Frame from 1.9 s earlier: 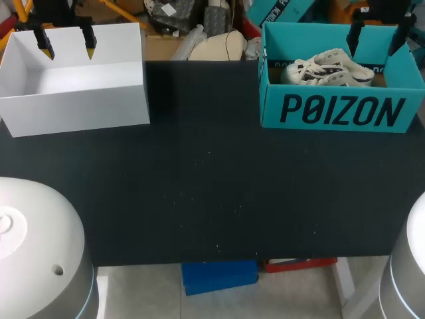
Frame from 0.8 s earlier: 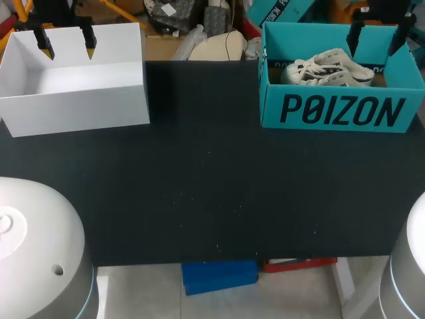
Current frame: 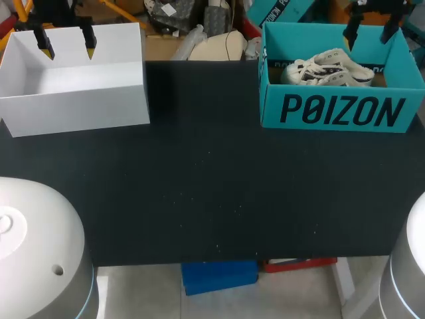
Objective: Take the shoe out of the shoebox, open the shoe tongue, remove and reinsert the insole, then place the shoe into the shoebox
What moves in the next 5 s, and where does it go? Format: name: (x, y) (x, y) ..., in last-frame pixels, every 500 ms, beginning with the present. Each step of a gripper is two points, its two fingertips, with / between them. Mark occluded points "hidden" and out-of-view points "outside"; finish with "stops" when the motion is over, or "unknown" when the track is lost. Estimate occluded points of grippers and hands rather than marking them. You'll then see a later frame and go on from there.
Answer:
black and white canvas sneaker: (330, 90) (330, 90) (330, 90) (330, 90) (330, 90) (330, 90) (330, 90) (330, 90) (333, 81) (342, 60) (351, 39)
robot's right gripper: (349, 49)/(380, 44) (354, 52)/(373, 40) (355, 55)/(359, 39) (341, 63)/(338, 56) (346, 77)/(342, 70) (341, 81)/(337, 75) (337, 87)/(335, 82) (336, 96)/(334, 91) (336, 93)/(335, 92) (352, 67)/(352, 66) (357, 32)/(356, 31)

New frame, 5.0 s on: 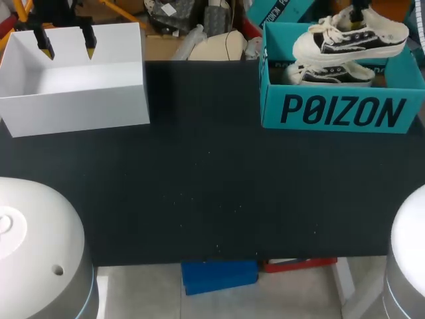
black and white canvas sneaker: (351, 39) (295, 74) (239, 110) (206, 137) (207, 151) (208, 165) stops
white insole with blue underside: (355, 42) (299, 78) (243, 113) (210, 141) (211, 155) (212, 169) stops
robot's right gripper: (357, 32)/(356, 31) (284, 27)/(284, 26) (228, 82)/(228, 81) (208, 134)/(208, 134) (211, 157)/(211, 156) (213, 158)/(213, 157) (207, 146)/(208, 126) (231, 136)/(224, 109) (261, 137)/(251, 108) (263, 138)/(254, 109) (260, 136)/(252, 107)

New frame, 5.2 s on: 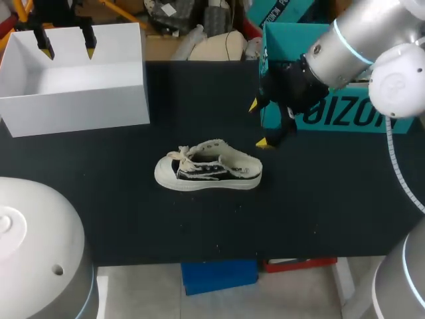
robot's left gripper: (54, 57)/(89, 57) (54, 57)/(89, 57) (54, 57)/(89, 57) (54, 57)/(89, 57) (54, 57)/(89, 57) (54, 57)/(89, 57) (61, 51)/(96, 51) (104, 77)/(141, 76) (123, 93)/(159, 95) (148, 100)/(185, 104) (179, 130)/(215, 140)
robot's right gripper: (258, 144)/(251, 115) (255, 162)/(253, 132) (251, 172)/(250, 144) (248, 181)/(247, 154) (245, 184)/(244, 158) (241, 188)/(241, 165) stops

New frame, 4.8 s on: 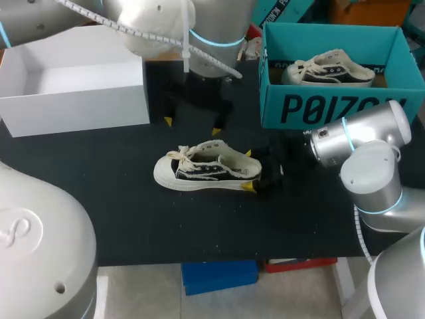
robot's left gripper: (171, 118)/(207, 127) (190, 143)/(224, 154) (202, 154)/(232, 167) (198, 155)/(223, 168) (211, 161)/(216, 163) (215, 148)/(216, 149) (188, 138)/(189, 139) (161, 137)/(174, 141) (133, 138)/(167, 147) (124, 148)/(158, 155) (120, 154)/(154, 161)

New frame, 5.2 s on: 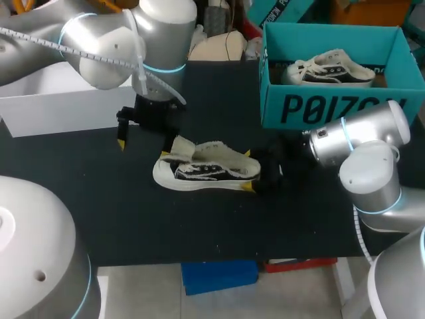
robot's left gripper: (128, 149)/(161, 157) (153, 122)/(166, 127) (187, 135)/(187, 135) (189, 137)/(189, 137) (206, 143)/(206, 143) (215, 150)/(215, 150) (218, 153)/(218, 153) (211, 156)/(211, 156) (219, 168)/(219, 168) (223, 178)/(223, 178) (222, 183)/(222, 183)

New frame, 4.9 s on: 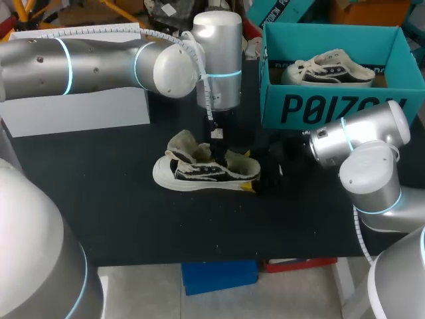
robot's left gripper: (222, 182)/(222, 182) (222, 184)/(221, 184) (218, 180)/(216, 184) (212, 177)/(211, 184) (210, 172)/(209, 181) (208, 170)/(208, 177) (212, 176)/(212, 177) (211, 170)/(211, 170) (209, 164)/(209, 164) (215, 170)/(215, 173) (218, 165)/(215, 179)

